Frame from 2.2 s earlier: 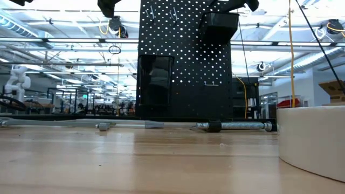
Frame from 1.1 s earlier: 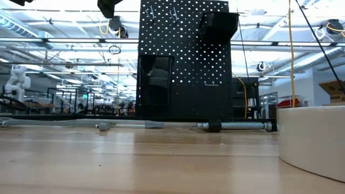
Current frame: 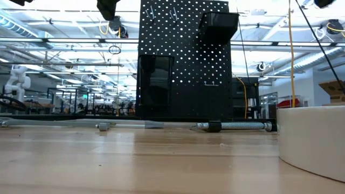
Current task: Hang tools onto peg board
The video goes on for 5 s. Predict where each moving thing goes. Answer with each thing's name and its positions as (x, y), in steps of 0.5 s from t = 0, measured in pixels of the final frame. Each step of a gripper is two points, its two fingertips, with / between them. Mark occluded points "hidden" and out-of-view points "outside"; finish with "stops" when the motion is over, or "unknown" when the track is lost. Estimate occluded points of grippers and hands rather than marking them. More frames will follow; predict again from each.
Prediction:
robot's right gripper: outside outside outside outside outside outside outside outside outside outside outside/(214, 0)

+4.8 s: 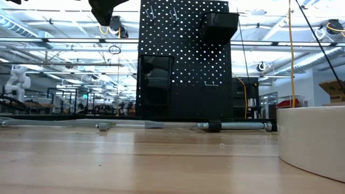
robot's left gripper: outside outside outside outside outside outside outside (100, 52)/(99, 49) (102, 53)/(101, 50) stops
robot's right gripper: outside (216, 11)/(220, 13) (216, 12)/(221, 15) (215, 11)/(223, 15) (214, 9)/(222, 15) outside (259, 42)/(264, 46) (311, 87)/(310, 91) (312, 103)/(312, 106) (321, 115)/(323, 117) (333, 135)/(334, 134)

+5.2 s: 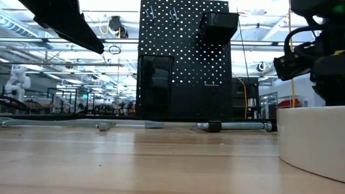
small metal part: hidden hidden (318, 100) (290, 39) hidden hidden hidden hidden hidden hidden hidden
robot's left gripper: (103, 51)/(103, 48) (103, 51)/(103, 49) (105, 68)/(103, 67) (114, 85)/(113, 86) (117, 89)/(110, 91) (105, 114)/(97, 117) (99, 118)/(91, 120) (101, 106)/(94, 106) (100, 111)/(94, 112) (93, 118)/(85, 120) (92, 122)/(83, 124)
robot's right gripper: (334, 142)/(334, 139) (331, 142)/(331, 142) (306, 108)/(306, 108) (284, 48)/(284, 48) (266, 10)/(266, 10) outside outside outside outside outside outside

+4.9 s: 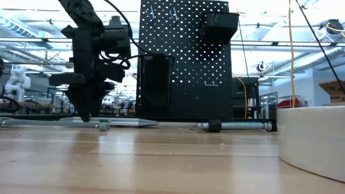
robot's left gripper: (91, 122)/(83, 124) (91, 123)/(83, 124) (93, 122)/(85, 124) (94, 120)/(87, 123) (94, 121)/(86, 123) (97, 116)/(89, 119) (104, 113)/(97, 117) (105, 112)/(98, 116) (102, 114)/(93, 121) (105, 112)/(96, 117) (105, 116)/(96, 120)
robot's right gripper: outside (220, 7)/(220, 7) (220, 14)/(220, 14) (218, 12)/(222, 15) (218, 7)/(221, 10) stops

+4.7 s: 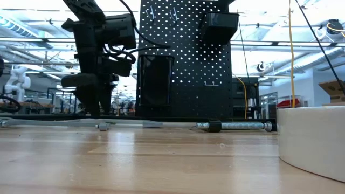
silver torpedo level: (114, 123) (114, 123) (113, 122) (109, 117) (97, 107) (107, 71) (130, 11) (142, 2) (140, 0) (150, 5) (150, 9)
robot's left gripper: (106, 111)/(96, 118) (102, 123)/(93, 127) (97, 128)/(92, 129) (96, 117)/(91, 119) (85, 107)/(79, 109) (91, 81)/(86, 78) (128, 16)/(127, 7) (141, 8)/(145, 3) outside (148, 22)/(154, 16) (148, 29)/(154, 25)
robot's right gripper: (220, 7)/(223, 10) (220, 7)/(223, 10) (220, 7)/(223, 10) (220, 7)/(223, 10) (221, 8)/(224, 11) (225, 3)/(228, 7) outside (250, 11)/(252, 12) (264, 51)/(265, 54) (268, 60)/(268, 62) (267, 56)/(267, 59)

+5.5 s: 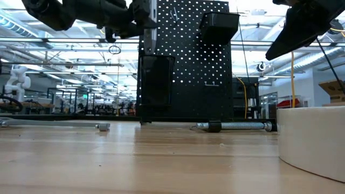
silver torpedo level: (150, 13) (152, 49) (152, 64) stops
robot's left gripper: (148, 29)/(155, 25) (147, 30)/(157, 23) (147, 32)/(157, 25) (140, 12)/(150, 5) outside (112, 26)/(111, 8) (102, 59)/(98, 44) (100, 72)/(94, 60) stops
robot's right gripper: (267, 56)/(267, 59) (267, 56)/(267, 59) (267, 56)/(267, 59) (267, 56)/(268, 59) (264, 50)/(263, 55) (263, 86)/(258, 84) (252, 104)/(248, 101) (250, 110)/(244, 108) (251, 125)/(244, 122) (255, 141)/(251, 140) (247, 132)/(245, 131)

